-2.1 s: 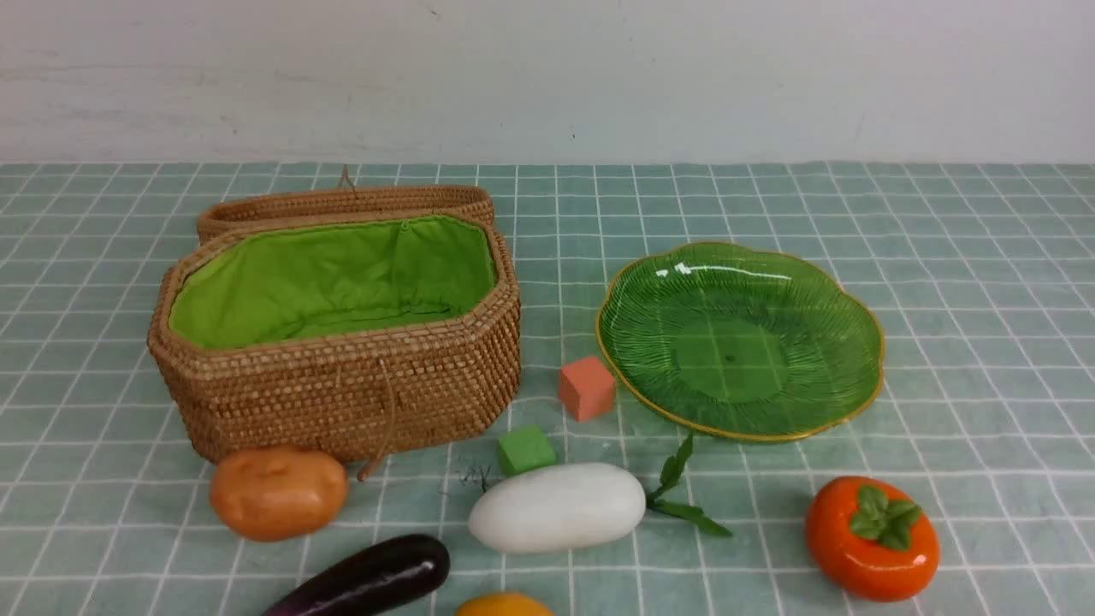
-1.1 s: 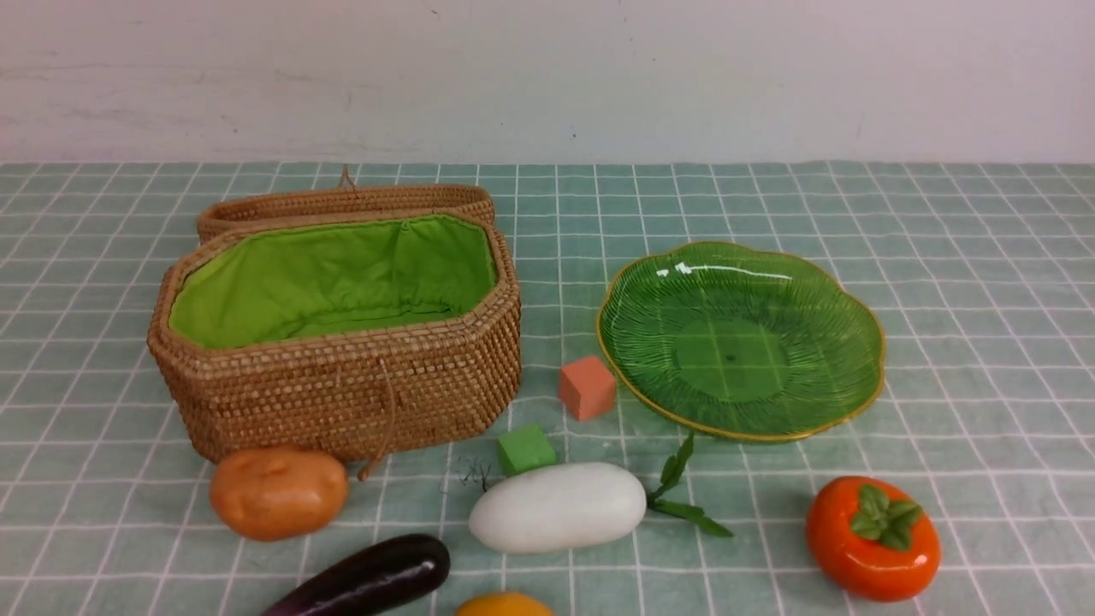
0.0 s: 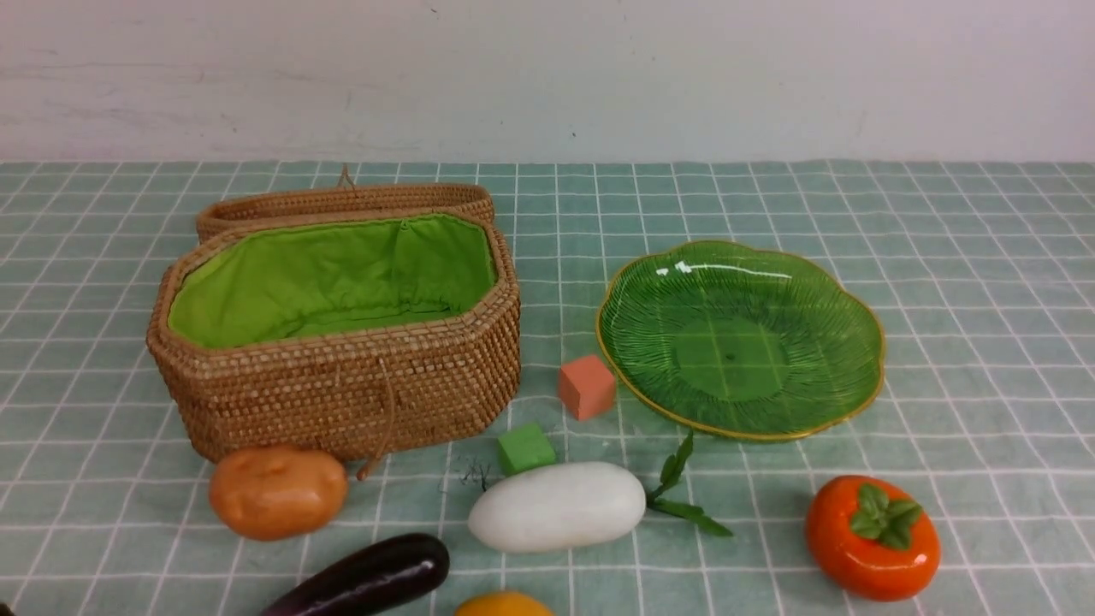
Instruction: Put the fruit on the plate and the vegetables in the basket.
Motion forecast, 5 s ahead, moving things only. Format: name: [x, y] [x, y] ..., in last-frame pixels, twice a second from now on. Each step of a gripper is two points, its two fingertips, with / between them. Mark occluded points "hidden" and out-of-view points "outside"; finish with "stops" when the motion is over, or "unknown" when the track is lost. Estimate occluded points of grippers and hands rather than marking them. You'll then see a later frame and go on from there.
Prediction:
yellow lemon: hidden hidden hidden hidden hidden hidden hidden [559, 488] [671, 380] [723, 307] [697, 297]
robot's left gripper: outside outside outside [196, 603]/[233, 612] outside outside outside [543, 407]/[570, 501] [705, 315]/[760, 364] [692, 330]/[762, 377] [515, 233]/[573, 272]

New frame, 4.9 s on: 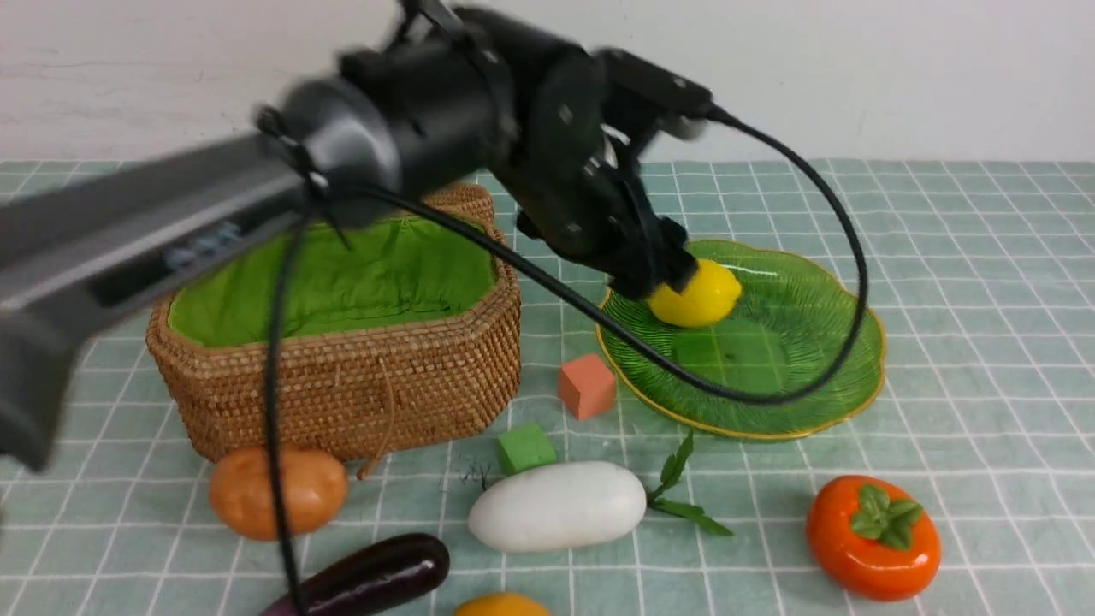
yellow lemon: [695, 293] [707, 313] [715, 317] stops
purple eggplant: [354, 583] [354, 583] [358, 586] [356, 527] [348, 428] [340, 329] [345, 298] [359, 313] [368, 321] stops
robot's left gripper: [593, 248]/[655, 286] [343, 456]/[384, 504] [320, 571]/outside [303, 592]/outside [234, 225]/[265, 268] [302, 230]/[327, 269] [230, 226]/[279, 304] [252, 449]/[266, 538] [276, 451]/[285, 536] [290, 465]/[297, 546] [265, 485]/[273, 564]

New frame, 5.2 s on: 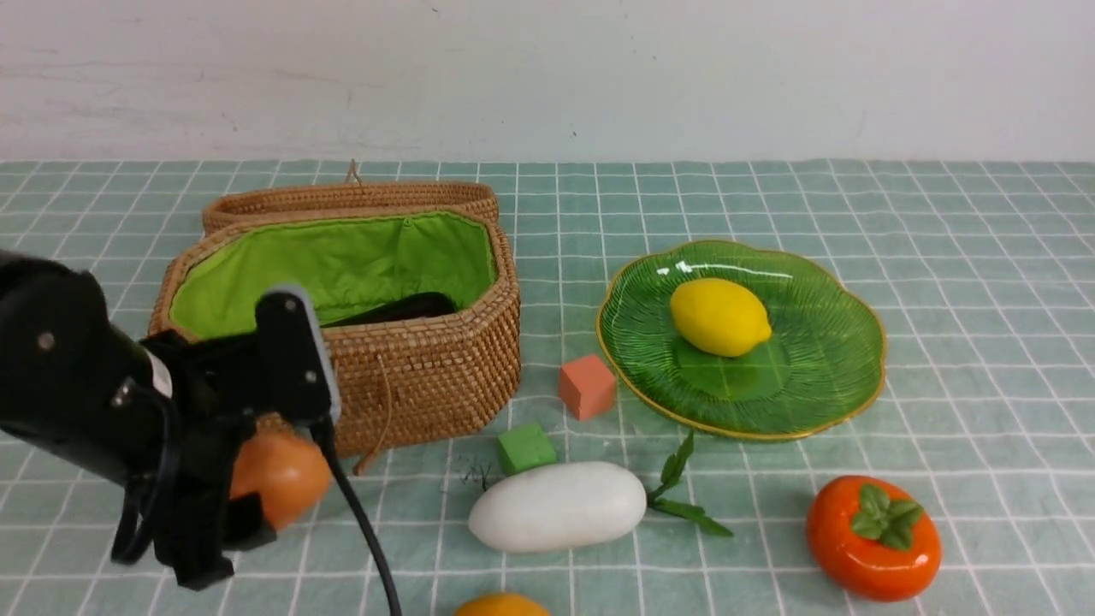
orange mango: [503, 613] [503, 613] [503, 613] [503, 613] [503, 613] hidden hidden [503, 613] [503, 613] [539, 589] [638, 466]
robot's left gripper: [245, 456]/[261, 537] [222, 131]/[273, 204] [294, 257]/[339, 308] [269, 269]/[330, 327] [367, 363]/[411, 411] [540, 522]/[537, 606] [479, 587]/outside [446, 614]/[539, 572] outside outside [592, 421]/[669, 388]

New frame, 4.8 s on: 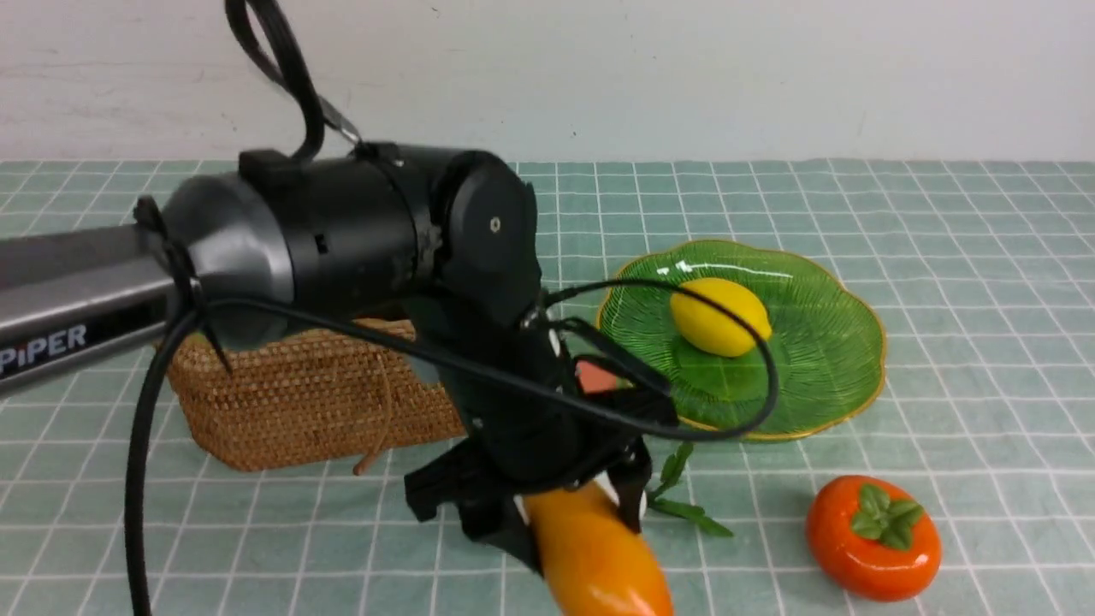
yellow lemon: [720, 317] [720, 317] [733, 300] [735, 282] [721, 278] [720, 283] stops
orange mango: [594, 553] [705, 337] [688, 338] [703, 349] stops
robot's left gripper: [537, 564]/[620, 533] [656, 320]/[722, 292] [658, 326]/[741, 294] [576, 152]/[590, 151] [244, 296]/[244, 296] [89, 422]/[89, 422] outside outside outside stops

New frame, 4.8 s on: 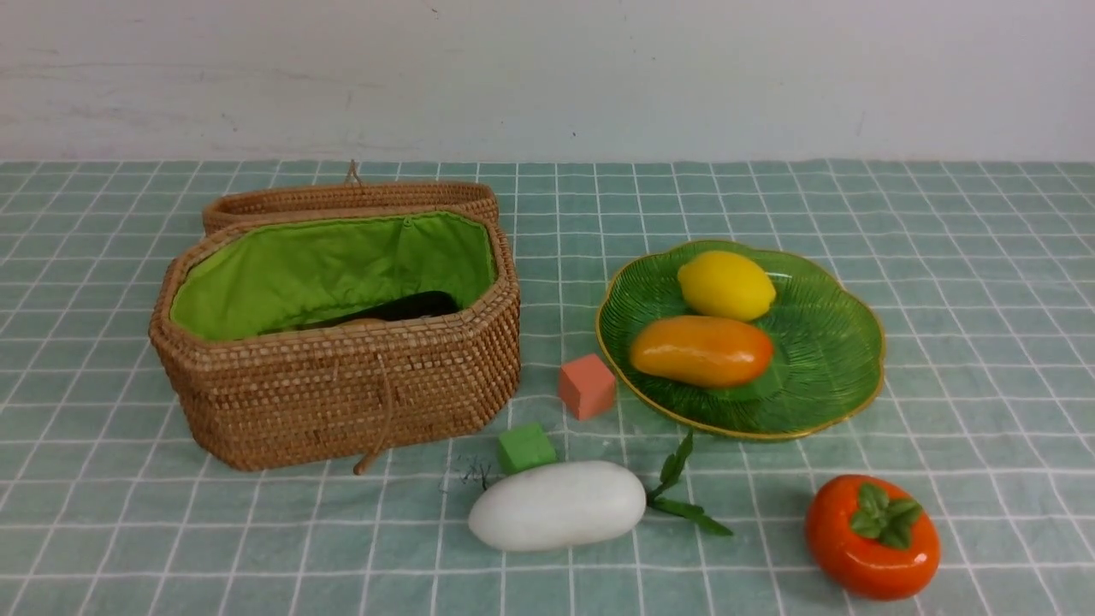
white radish with leaves: [568, 506] [568, 506] [568, 506] [568, 506] [568, 506] [568, 506] [567, 512] [563, 485] [430, 232] [363, 153] [350, 240]
robot's right gripper: outside outside outside outside [838, 410]/[866, 394] [641, 475]/[672, 386] [579, 535]/[572, 441] [599, 551]/[590, 476] [394, 242]/[430, 170] [375, 205]/[432, 162] [335, 277]/[397, 211]

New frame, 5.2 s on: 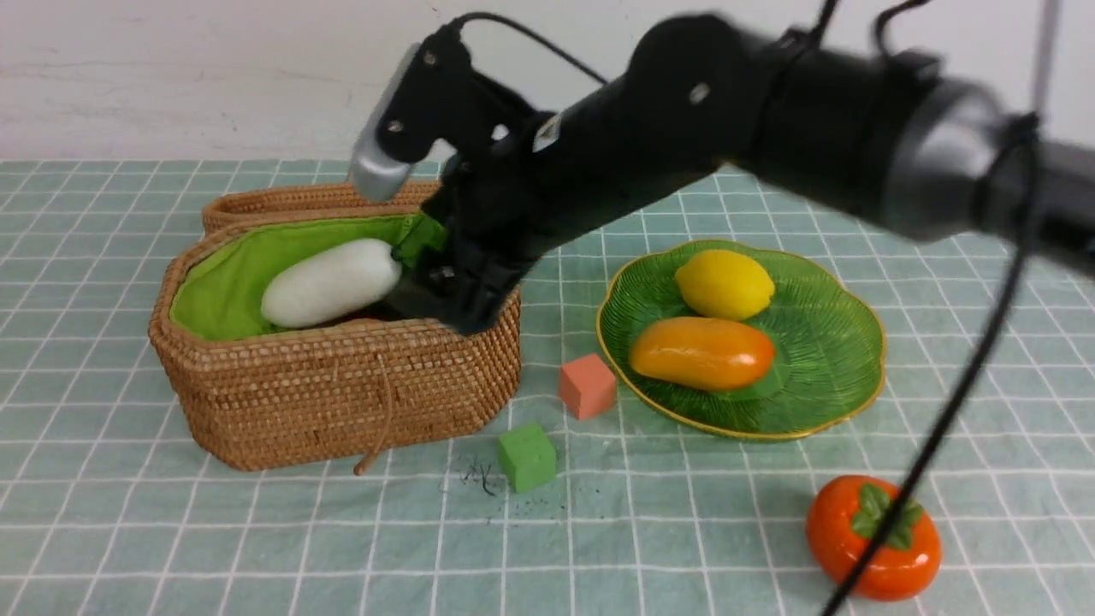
red-orange carrot with leaves: hidden hidden hidden hidden [551, 281] [364, 176] [340, 300] stops
orange persimmon: [873, 537] [873, 537] [873, 537] [873, 537] [873, 537] [873, 537] [873, 537] [873, 537] [867, 539] [847, 506] [850, 317]
robot's right gripper: [405, 299]/[442, 217] [808, 407]/[819, 320] outside outside [521, 313]/[543, 263] [327, 173]/[363, 136] [490, 91]/[535, 21] [856, 314]/[921, 256] [916, 491]/[977, 495] [829, 554]/[871, 566] [825, 338]/[864, 348]

